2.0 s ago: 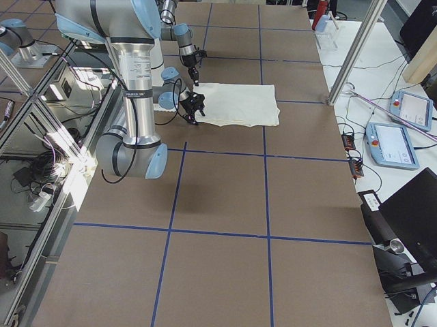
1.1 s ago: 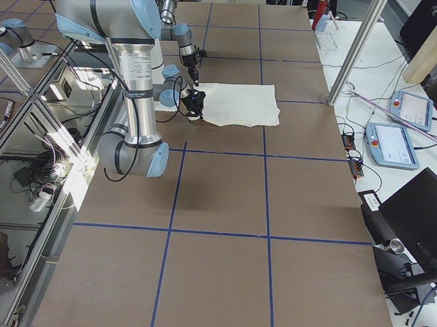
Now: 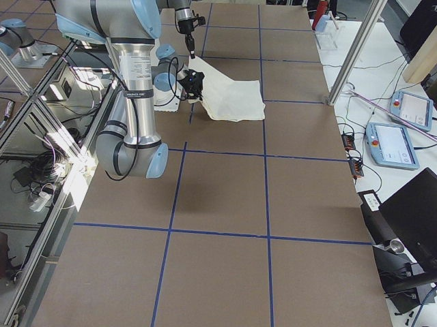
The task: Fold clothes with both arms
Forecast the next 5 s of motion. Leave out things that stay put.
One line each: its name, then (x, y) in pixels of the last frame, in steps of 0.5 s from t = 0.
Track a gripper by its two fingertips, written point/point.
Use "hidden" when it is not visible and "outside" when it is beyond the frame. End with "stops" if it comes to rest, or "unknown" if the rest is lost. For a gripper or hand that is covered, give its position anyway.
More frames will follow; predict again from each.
cream shirt: (227, 94) (227, 95) (227, 95) (232, 96) (238, 97) stops
robot's left gripper: (192, 56)/(192, 56) (196, 58)/(196, 58) (214, 60)/(215, 60) (231, 65)/(231, 65) (240, 70)/(241, 70) (243, 71)/(244, 73) (245, 61)/(246, 67) (247, 58)/(247, 64) stops
robot's right gripper: (201, 98)/(201, 98) (205, 99)/(205, 100) (223, 101)/(222, 101) (235, 105)/(234, 105) (241, 110)/(241, 110) (243, 111)/(241, 114) (241, 95)/(236, 106) (229, 92)/(226, 103) (230, 100)/(229, 110) (246, 104)/(246, 113) (274, 106)/(274, 115)

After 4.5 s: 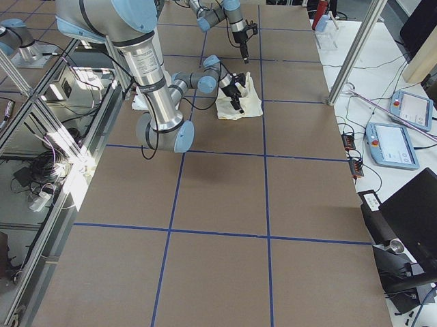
robot's left gripper: (247, 58)/(247, 64) (247, 58)/(246, 64) (246, 60)/(246, 66) (243, 69)/(239, 72) (236, 77)/(230, 77) (228, 81)/(221, 80) (220, 81)/(213, 79) (213, 77)/(205, 72) (210, 75)/(205, 68) (215, 77)/(214, 69) (218, 80)/(218, 74)
robot's right gripper: (244, 104)/(244, 113) (273, 106)/(273, 115) (273, 94)/(273, 105) (274, 93)/(274, 105) (274, 94)/(274, 106) (273, 95)/(274, 107) (273, 97)/(273, 108) stops

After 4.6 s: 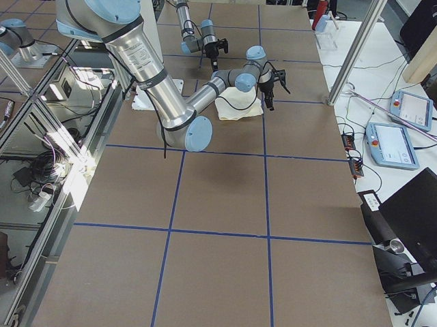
robot's left gripper: (216, 77)/(216, 70) (218, 81)/(218, 76) (218, 83)/(217, 78) (218, 80)/(218, 74) (227, 67)/(226, 63) (235, 55)/(233, 52) stops
robot's right gripper: (272, 98)/(272, 110) (272, 98)/(272, 110) (271, 99)/(271, 111) (270, 98)/(270, 110) (260, 93)/(260, 105) (254, 97)/(254, 107) (257, 103)/(256, 108) (258, 105)/(258, 111) (259, 105)/(259, 108) (264, 108)/(264, 108) (270, 115)/(270, 116)

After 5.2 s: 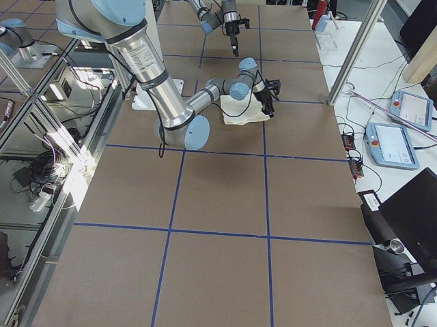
cream shirt: (243, 103) (243, 103) (244, 104) (244, 104) (244, 104) (244, 104) (244, 104) (245, 102) (248, 98) stops
robot's left gripper: (237, 57)/(235, 55) (248, 66)/(248, 66) (257, 69)/(255, 72) (263, 75)/(259, 78) (259, 80)/(256, 82) (259, 80)/(255, 82) (259, 82)/(258, 83) (261, 78)/(261, 78) (262, 75)/(261, 75) (263, 74)/(261, 75) (271, 57)/(266, 62)
robot's right gripper: (273, 113)/(272, 117) (279, 101)/(280, 114) (281, 101)/(283, 115) (281, 102)/(283, 116) (281, 102)/(284, 116) (281, 102)/(284, 116) (281, 103)/(284, 117) (281, 104)/(283, 118) (280, 106)/(283, 119) (280, 106)/(282, 120) (282, 109)/(285, 123)

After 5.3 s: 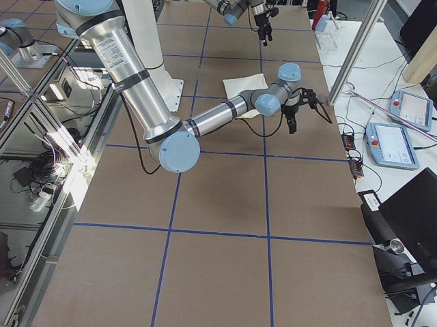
robot's left gripper: (271, 42)/(266, 47) (269, 6)/(261, 14) outside outside outside outside outside outside stops
robot's right gripper: (287, 118)/(291, 133) (292, 155)/(299, 173) (275, 193)/(280, 215) (247, 215)/(248, 239) (234, 225)/(234, 250) (232, 219)/(233, 243) (231, 221)/(230, 245) stops

